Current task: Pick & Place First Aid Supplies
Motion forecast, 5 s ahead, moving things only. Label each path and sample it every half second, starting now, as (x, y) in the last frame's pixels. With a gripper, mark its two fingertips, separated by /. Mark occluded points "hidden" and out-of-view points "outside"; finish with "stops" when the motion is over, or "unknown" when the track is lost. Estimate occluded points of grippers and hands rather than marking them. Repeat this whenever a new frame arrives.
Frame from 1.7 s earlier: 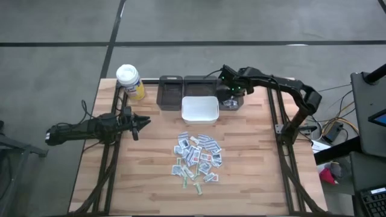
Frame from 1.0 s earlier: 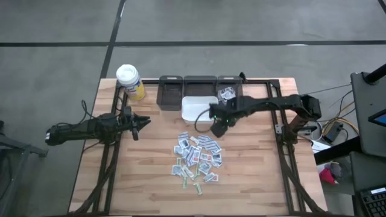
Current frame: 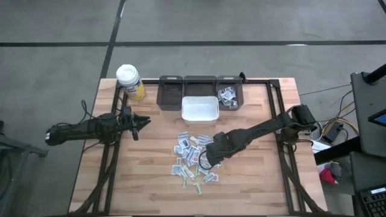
robot's right gripper: (220, 157)/(225, 154) (218, 157)/(223, 154) (217, 157)/(222, 155) (217, 158)/(222, 156) (220, 157)/(222, 156) (223, 156)/(223, 156) (221, 156)/(221, 156) (226, 150)/(226, 150) (229, 125)/(230, 125) (234, 101)/(235, 101) (232, 88)/(232, 88)

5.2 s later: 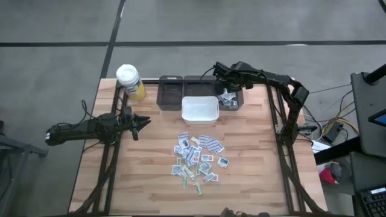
robot's right gripper: (232, 90)/(232, 90) (230, 94)/(230, 94) (229, 93)/(232, 93) (229, 109)/(233, 107) (228, 135)/(231, 132) (227, 158)/(229, 155) (226, 164)/(229, 159) (224, 161)/(226, 156) (223, 161)/(226, 157) (224, 159)/(225, 158) (225, 156)/(225, 156)

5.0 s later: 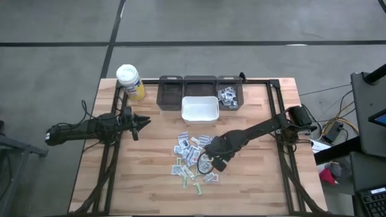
blue and white square packet: (222, 160) hidden (226, 94) (226, 93) (226, 94) (226, 96) hidden hidden hidden (226, 96) (226, 96)
robot's right gripper: (225, 156)/(225, 156) (227, 131)/(228, 131) (233, 101)/(233, 101) (231, 90)/(231, 90) (229, 94)/(229, 94) (228, 94)/(233, 93) (225, 104)/(229, 102) (223, 118)/(224, 118) (225, 132)/(225, 132) (227, 143)/(227, 143) (219, 149)/(219, 149)

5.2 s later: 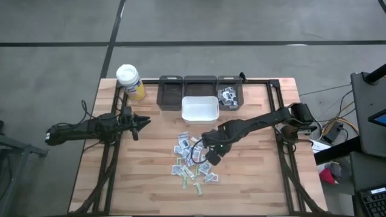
robot's right gripper: (219, 154)/(219, 154) (210, 160)/(210, 160) (210, 159)/(210, 159) (209, 154)/(209, 154) (208, 150)/(208, 149) (198, 144)/(198, 144) (187, 150)/(187, 150) (184, 146)/(185, 143) (184, 145)/(187, 140) (185, 145)/(187, 142) (188, 146)/(190, 143)

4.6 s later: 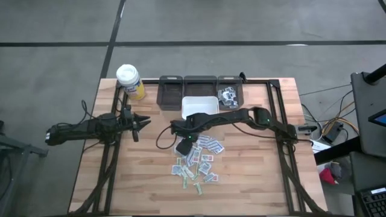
blue and white square packet: hidden hidden hidden hidden hidden hidden hidden (221, 110) (228, 95) (229, 96) hidden
robot's right gripper: (186, 145)/(188, 142) (188, 146)/(190, 143) (189, 144)/(190, 143) (188, 144)/(188, 144) (184, 142)/(184, 142) (194, 141)/(194, 141) (208, 132)/(208, 132) (224, 106)/(224, 106) (232, 92)/(232, 92) (232, 94)/(232, 94) (231, 96)/(233, 94)

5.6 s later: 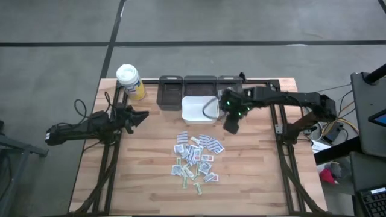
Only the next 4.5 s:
robot's left gripper: (148, 112)/(149, 114) (145, 107)/(144, 108) (152, 115)/(151, 117) (170, 125)/(171, 127) (176, 137)/(177, 140) (176, 146)/(177, 148) (179, 146)/(180, 149) (179, 144)/(180, 148) (177, 145)/(178, 150) (176, 147)/(176, 149)
robot's right gripper: (226, 120)/(227, 119) (226, 144)/(227, 142) (230, 142)/(230, 141) (239, 136)/(239, 136) (243, 135)/(243, 134) stops

